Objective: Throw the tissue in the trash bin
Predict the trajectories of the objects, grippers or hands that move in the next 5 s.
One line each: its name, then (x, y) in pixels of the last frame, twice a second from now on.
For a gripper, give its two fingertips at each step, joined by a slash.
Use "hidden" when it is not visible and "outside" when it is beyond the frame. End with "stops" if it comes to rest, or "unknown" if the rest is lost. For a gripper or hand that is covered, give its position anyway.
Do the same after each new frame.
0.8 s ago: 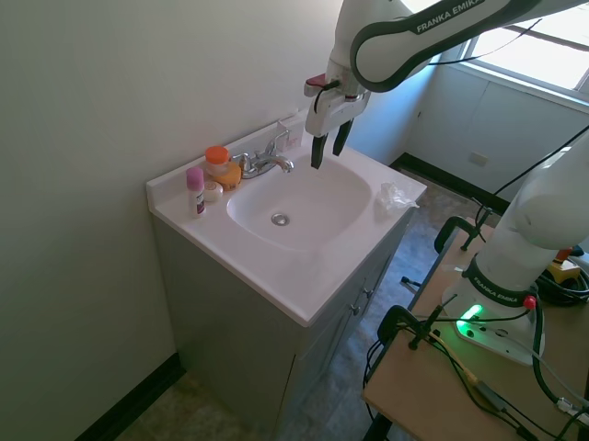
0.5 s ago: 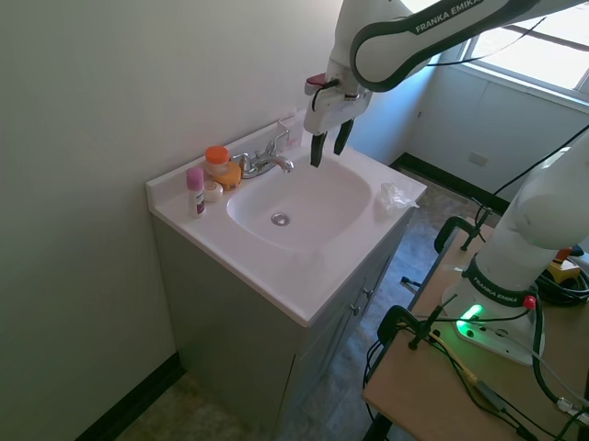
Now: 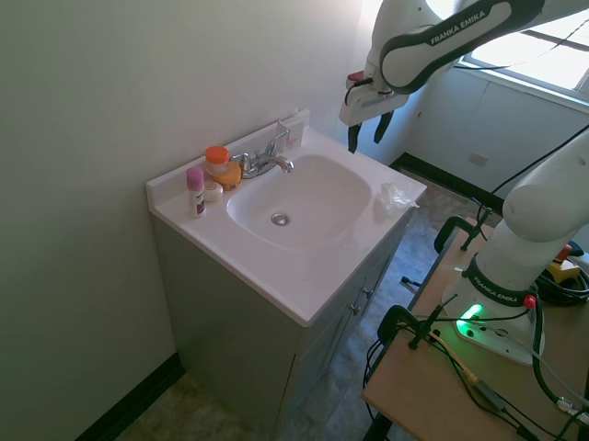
crumpled white tissue: (396, 198) (396, 198) (396, 198) (396, 198) (395, 199) (393, 198) (390, 194) (390, 176) (390, 143) (384, 129) (375, 145)
gripper: (370, 137)/(348, 146) (403, 162)/(382, 173) (407, 180)/(389, 192) (404, 189)/(387, 202) (400, 189)/(385, 199) (394, 189)/(388, 194) (389, 187)/(388, 187) (392, 171)/(392, 171) (401, 113)/(401, 113) (391, 111)/(391, 111) (380, 130)/(380, 130)

